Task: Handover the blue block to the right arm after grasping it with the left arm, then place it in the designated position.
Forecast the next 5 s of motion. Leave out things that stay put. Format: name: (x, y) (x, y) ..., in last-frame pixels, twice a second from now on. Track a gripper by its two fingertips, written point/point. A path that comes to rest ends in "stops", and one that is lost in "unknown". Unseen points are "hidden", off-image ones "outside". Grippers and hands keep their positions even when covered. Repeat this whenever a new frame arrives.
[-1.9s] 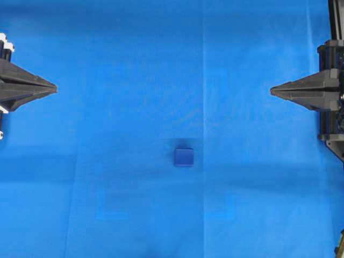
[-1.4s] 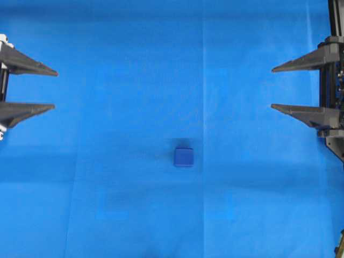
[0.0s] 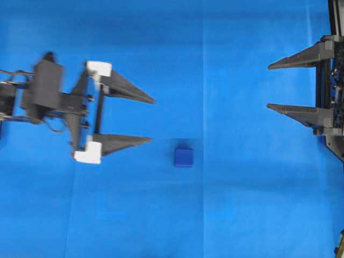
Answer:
robot's left gripper: (153, 95)/(147, 143) (213, 117)/(208, 165) (219, 121)/(214, 168) (211, 133)/(208, 176) (202, 134)/(200, 177) (202, 134)/(200, 176) (202, 134)/(200, 177) (202, 135)/(200, 177) (193, 141)/(193, 178) (190, 146)/(190, 180) (188, 152)/(189, 171)
robot's right gripper: (271, 112)/(269, 63) (270, 111)/(268, 63) (269, 111)/(267, 63) (268, 112)/(266, 64) (268, 112)/(266, 64) (268, 112)/(266, 64) (268, 112)/(266, 64) (267, 112)/(266, 64) (265, 113)/(263, 65) (263, 113)/(262, 66) (262, 114)/(260, 67)

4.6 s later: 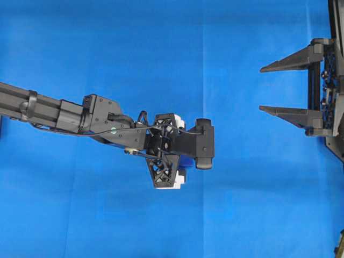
blue block: (184, 157) (182, 156) (181, 156) (176, 147) (173, 140) (173, 139) (173, 139) (173, 139) (170, 138) (155, 132) (135, 124)
robot's left gripper: (189, 147)/(189, 181) (187, 152)/(187, 171) (183, 155)/(183, 174) (187, 143)/(186, 167) (182, 133)/(181, 159) (182, 133)/(181, 159) (182, 133)/(181, 158) (182, 133)/(181, 159) (181, 133)/(180, 158) (171, 124)/(168, 151) (146, 111)/(141, 140)

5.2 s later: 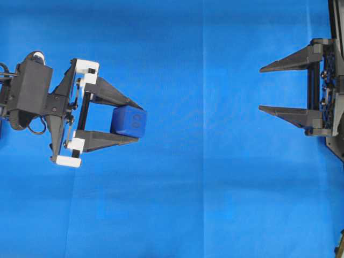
robot's right gripper: (262, 114)/(260, 67) (262, 113)/(260, 67) (263, 118)/(261, 69) (264, 123)/(265, 78) (265, 133)/(269, 106) (266, 138)/(270, 120) (266, 138)/(270, 121) (266, 138)/(270, 121) (266, 137)/(270, 121) (261, 137)/(265, 120) (226, 139)/(222, 122)

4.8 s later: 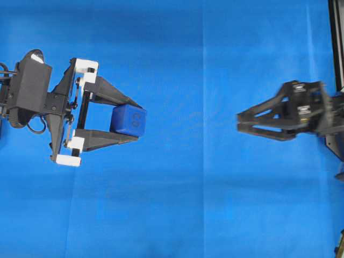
blue block: (128, 121) (128, 121) (128, 121) (128, 119) (128, 118) (128, 116) (128, 114) (146, 111) (176, 108) (202, 107) (205, 108)
robot's left gripper: (142, 110)/(137, 138) (142, 110)/(137, 138) (142, 110)/(137, 138) (141, 110)/(136, 138) (141, 109)/(136, 137) (141, 109)/(136, 137) (141, 97)/(133, 147) (126, 92)/(118, 141) (119, 88)/(110, 139) (120, 87)/(113, 136) (120, 87)/(113, 136)
robot's right gripper: (243, 138)/(242, 122) (197, 138)/(188, 121) (144, 138)/(128, 120) (133, 138)/(114, 121) (130, 127)/(118, 117) (130, 125)/(119, 115) (130, 124)/(119, 113) (146, 123)/(135, 112) (197, 116)/(192, 105) (200, 120)/(194, 102) (202, 125)/(198, 96)

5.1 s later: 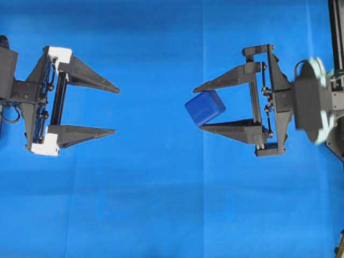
blue block: (205, 108) (208, 105) (208, 105) (208, 105) (208, 105) (196, 125) (185, 143) (184, 155) (185, 158) stops
robot's right gripper: (202, 125)/(198, 96) (204, 122)/(202, 94) (204, 122)/(202, 94) (204, 122)/(202, 94) (204, 122)/(202, 94) (193, 134)/(191, 109) (183, 161)/(178, 139) (182, 171)/(177, 151) (183, 173)/(179, 154) (183, 173)/(179, 154) (181, 179)/(175, 145)

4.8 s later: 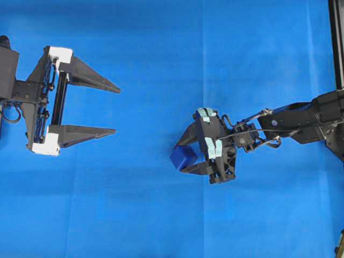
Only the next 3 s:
blue block: (184, 157) (188, 158) (192, 158) stops
robot's right gripper: (182, 173)/(178, 153) (181, 174)/(176, 141) (187, 161)/(183, 123) (209, 141)/(207, 98) (217, 136)/(214, 91) (217, 129)/(212, 81) (217, 128)/(212, 80)

